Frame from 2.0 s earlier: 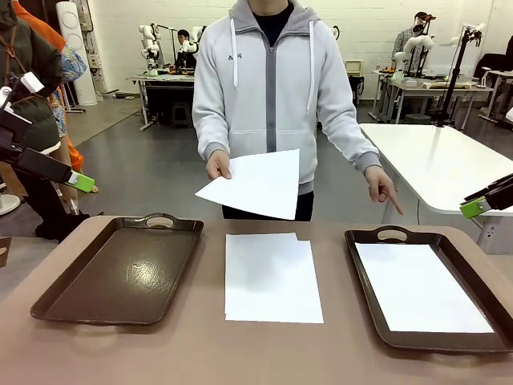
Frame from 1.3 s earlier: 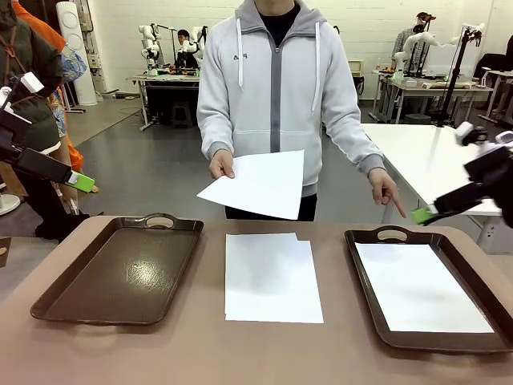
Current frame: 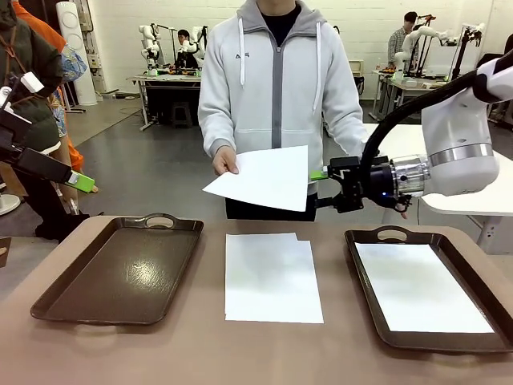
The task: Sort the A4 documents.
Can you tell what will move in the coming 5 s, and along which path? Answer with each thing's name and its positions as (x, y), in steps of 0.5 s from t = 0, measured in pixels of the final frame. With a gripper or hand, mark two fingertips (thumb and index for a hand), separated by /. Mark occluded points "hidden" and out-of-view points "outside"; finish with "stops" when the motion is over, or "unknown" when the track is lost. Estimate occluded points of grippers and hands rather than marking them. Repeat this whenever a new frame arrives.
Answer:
white A4 sheet: (265, 177) (267, 177) (268, 177) (268, 177) (268, 176) (269, 176) (268, 177) (266, 181) (265, 189) (269, 194) (274, 199)
hand on the left: (236, 172)/(229, 176) (239, 172)/(232, 175) (240, 172)/(232, 175) (240, 171)/(233, 175) (240, 170)/(233, 174) (240, 170)/(233, 174) (240, 170)/(233, 174) (239, 171)/(232, 175) (236, 173)/(230, 179) (229, 182)/(233, 190) (226, 204)/(225, 210)
robot's right gripper: (316, 203)/(310, 177) (306, 197)/(300, 170) (304, 191)/(300, 163) (297, 190)/(295, 160) (295, 188)/(294, 161) (290, 182)/(290, 169) (289, 176)/(289, 175) (288, 178)/(288, 178) stops

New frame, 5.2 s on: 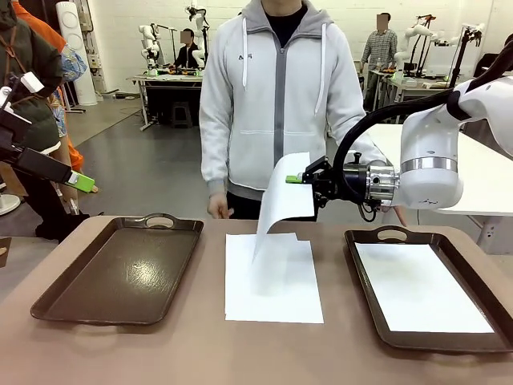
white A4 sheet: (277, 201) (280, 208) (316, 214) (383, 222) (409, 238) (419, 256) (429, 274) (435, 282) (422, 274) (418, 278) (419, 281)
robot's right gripper: (287, 181)/(287, 180) (287, 181)/(287, 180) (321, 195)/(321, 195) (397, 202)/(397, 201) (412, 207)/(412, 207) (415, 235)/(415, 235) (438, 251)/(439, 251) (443, 258)/(443, 258) (431, 251)/(431, 251) (424, 256)/(424, 256) (432, 261)/(432, 261)

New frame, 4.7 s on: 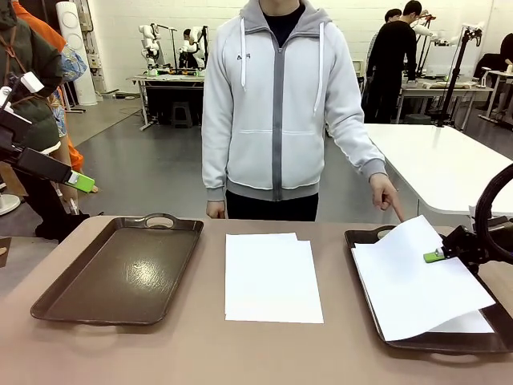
white A4 sheet: (417, 280) (421, 282) (421, 283) (422, 284) (423, 287) (424, 289) stops
hand on the right: (376, 206)/(403, 221) (376, 205)/(403, 221) (376, 205)/(403, 221) (376, 205)/(403, 221) (375, 205)/(402, 221) (375, 205)/(402, 221) (373, 205)/(400, 221) (372, 205)/(398, 221) (365, 205)/(388, 219) (336, 204)/(347, 213) (325, 208)/(333, 215)
robot's right gripper: (427, 260)/(427, 260) (431, 262)/(431, 262) (433, 267)/(433, 266) (434, 270)/(434, 269) (438, 275)/(437, 275) (441, 278)/(434, 271) (455, 279)/(437, 265) (468, 279)/(444, 260) stops

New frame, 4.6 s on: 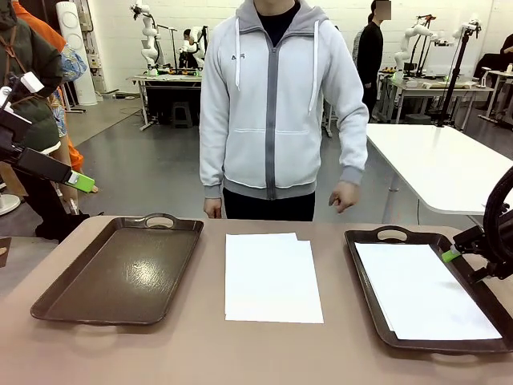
hand on the left: (218, 217)/(212, 219) (219, 217)/(213, 219) (219, 217)/(214, 220) (220, 217)/(214, 220) (220, 217)/(215, 220) (220, 217)/(215, 220) (220, 217)/(215, 220) (220, 217)/(215, 220) (220, 217)/(215, 220) (223, 220)/(215, 225) (226, 223)/(215, 231)
hand on the right: (330, 204)/(338, 212) (324, 209)/(332, 216) (318, 214)/(325, 220) (316, 216)/(322, 221) (317, 215)/(322, 221) (317, 215)/(321, 221) (317, 215)/(321, 221) (317, 215)/(321, 221) (317, 215)/(321, 221) (309, 212)/(314, 217) (299, 208)/(305, 213)
robot's right gripper: (471, 279)/(446, 259) (471, 279)/(446, 259) (471, 279)/(446, 259) (471, 278)/(446, 259) (449, 246)/(429, 238) (417, 208)/(411, 215) (433, 200)/(440, 211) (424, 210)/(427, 225) (421, 212)/(422, 228) stops

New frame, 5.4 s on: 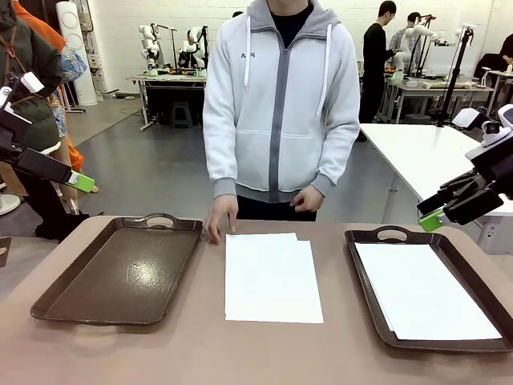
white A4 sheet: (265, 274) (266, 269) (269, 247) (263, 229) (258, 212) (256, 197) (266, 195) (271, 196) (273, 191) (274, 188) (272, 187)
hand on the left: (233, 232)/(218, 240) (235, 234)/(223, 241) (226, 213)/(228, 220) (224, 202)/(225, 208) (221, 190)/(222, 196) (205, 187)/(201, 194) (152, 209)/(127, 224) (158, 206)/(132, 220) (164, 202)/(138, 216) (167, 201)/(141, 214) (168, 200)/(142, 213)
hand on the right: (292, 205)/(297, 210) (290, 203)/(293, 210) (292, 208)/(292, 218) (288, 199)/(291, 206) (284, 191)/(290, 195) (282, 184)/(291, 186) (291, 183)/(301, 185) (296, 182)/(306, 185) (301, 179)/(311, 182) stops
robot's left gripper: (89, 186)/(72, 180) (89, 186)/(72, 180) (89, 186)/(72, 180) (89, 186)/(72, 180) (89, 186)/(72, 180) (89, 186)/(72, 180) (89, 186)/(72, 180) (89, 186)/(72, 180) (89, 186)/(72, 180) (105, 186)/(86, 189) (157, 178)/(138, 201)

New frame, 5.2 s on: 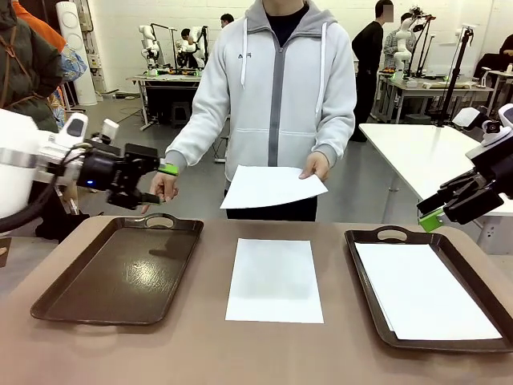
hand on the right: (301, 177)/(311, 180) (300, 178)/(310, 181) (299, 178)/(309, 181) (297, 178)/(307, 181) (296, 177)/(307, 180) (296, 176)/(306, 180) (296, 176)/(306, 180) (297, 176)/(307, 180) (299, 177)/(309, 182) (303, 182)/(309, 188) (305, 184)/(307, 190)
robot's left gripper: (177, 172)/(163, 199) (214, 173)/(201, 200) (229, 170)/(220, 200) (239, 166)/(234, 199) (244, 169)/(242, 203) (247, 167)/(247, 200) (251, 176)/(251, 192) (251, 184)/(251, 185) stops

